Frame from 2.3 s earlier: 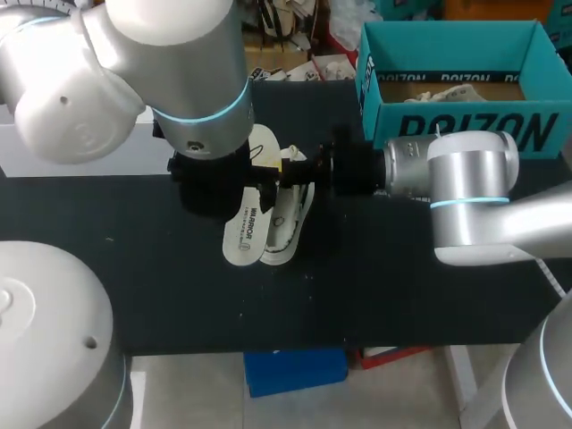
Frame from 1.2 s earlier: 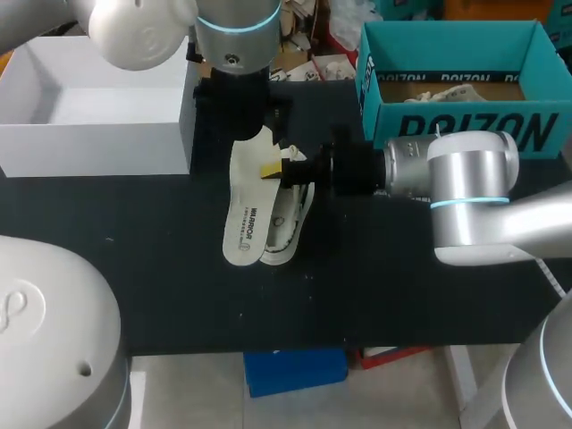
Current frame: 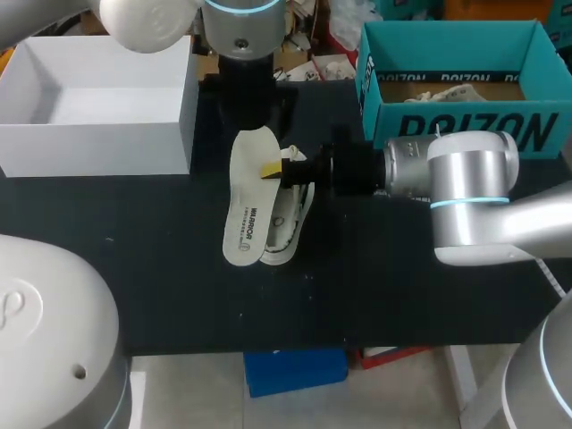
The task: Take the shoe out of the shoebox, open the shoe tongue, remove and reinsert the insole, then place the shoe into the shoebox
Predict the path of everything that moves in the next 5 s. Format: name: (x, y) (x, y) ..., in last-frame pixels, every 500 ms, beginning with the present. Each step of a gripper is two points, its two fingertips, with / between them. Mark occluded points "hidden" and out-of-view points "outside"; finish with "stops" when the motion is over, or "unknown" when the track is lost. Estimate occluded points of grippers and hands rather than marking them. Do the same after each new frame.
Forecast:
robot's left gripper: (279, 136)/(227, 134) (275, 177)/(221, 174) (274, 203)/(217, 200) (273, 206)/(217, 206) (247, 197)/(197, 205) (238, 198)/(193, 210) (228, 183)/(195, 211) (218, 183)/(197, 215) (213, 178)/(204, 213) (219, 176)/(216, 205) (234, 174)/(232, 195)

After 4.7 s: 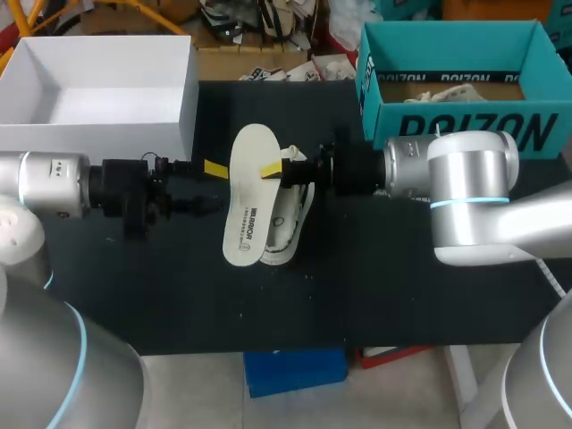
white Warrior insole: (251, 195) (251, 195) (251, 195) (251, 195) (248, 198) (230, 220) (193, 262) (184, 280) (198, 281) (222, 260) (243, 248)
robot's left gripper: (226, 176)/(224, 203) (239, 177)/(238, 191) (250, 178)/(248, 190) (254, 183)/(254, 185) (252, 182)/(252, 184) (234, 205)/(234, 207) (202, 246)/(201, 248) (193, 265)/(191, 268) (206, 272)/(205, 274) (232, 254)/(231, 255) (254, 241)/(252, 243)
robot's right gripper: (260, 174)/(260, 175) (260, 174)/(260, 175) (260, 174)/(260, 175) (260, 174)/(260, 175) (262, 171)/(262, 176) (282, 178)/(294, 203) (320, 197)/(341, 225) (346, 202)/(371, 231) (351, 200)/(376, 230) stops

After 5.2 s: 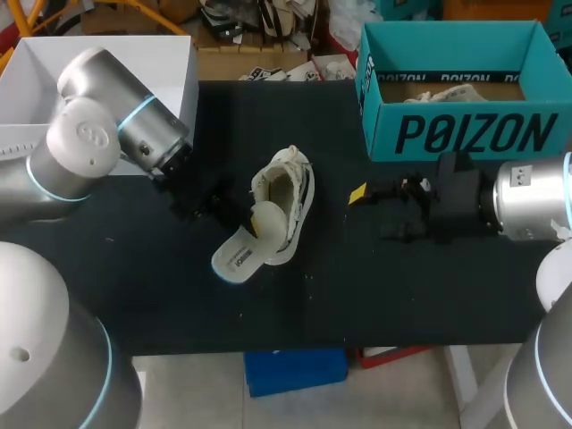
white Warrior insole: (251, 243) (265, 230) (271, 223) (273, 219) (274, 218) (274, 218) (276, 215) (278, 210) (279, 206) stops
robot's left gripper: (258, 237)/(257, 238) (271, 226)/(269, 227) (277, 217)/(275, 218) (281, 209)/(279, 210) (286, 206)/(270, 219) (278, 218)/(265, 228) (266, 229)/(265, 230) (267, 221)/(265, 222) (271, 218)/(269, 219) (274, 212)/(273, 213) (280, 206)/(277, 209)

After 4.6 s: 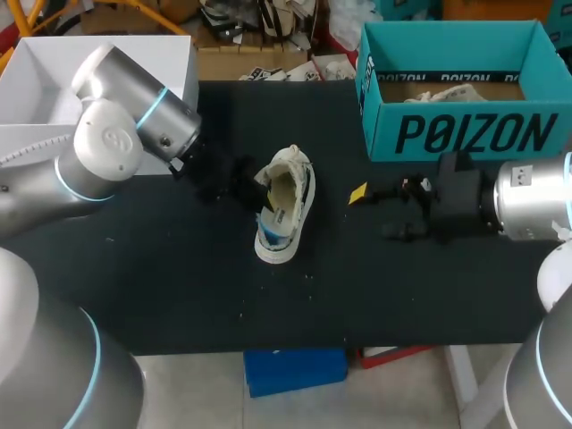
robot's left gripper: (275, 211)/(274, 212) (283, 204)/(276, 211) (284, 211)/(265, 227) (274, 224)/(272, 226) (279, 219)/(277, 221) (287, 224)/(272, 235) (269, 208)/(244, 220) (259, 226)/(259, 226) (266, 232)/(266, 232) (268, 225)/(268, 225) (273, 231)/(273, 231)

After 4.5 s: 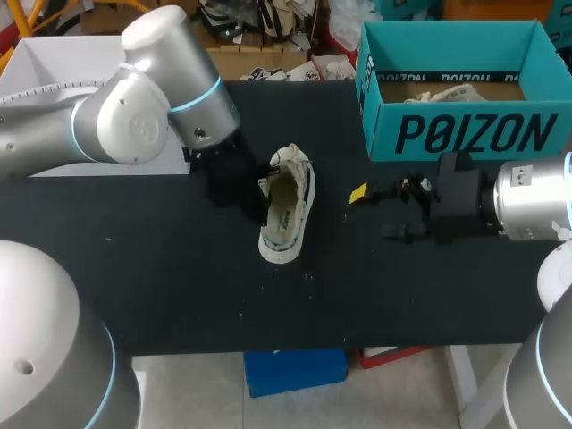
robot's left gripper: (268, 225)/(268, 225) (273, 231)/(273, 231) (276, 237)/(276, 237) (282, 239)/(282, 239) (278, 212)/(278, 212) (255, 179)/(255, 179) (253, 161)/(253, 161) (268, 155)/(268, 155) (287, 166)/(287, 166) (281, 191)/(281, 191) (265, 182)/(260, 190)

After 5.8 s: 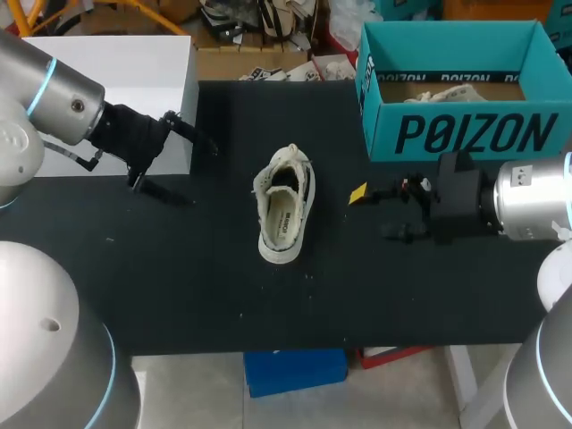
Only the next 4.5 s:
robot's left gripper: (217, 156)/(197, 200) (199, 148)/(191, 188) (186, 151)/(176, 186) stops
robot's right gripper: (352, 200)/(377, 230) (352, 200)/(377, 230) (352, 200)/(377, 230) (352, 200)/(377, 230) (352, 200)/(377, 230) (353, 196)/(381, 223) (330, 160)/(369, 177) (322, 146)/(366, 157) (305, 142)/(350, 147) (303, 164)/(330, 165)

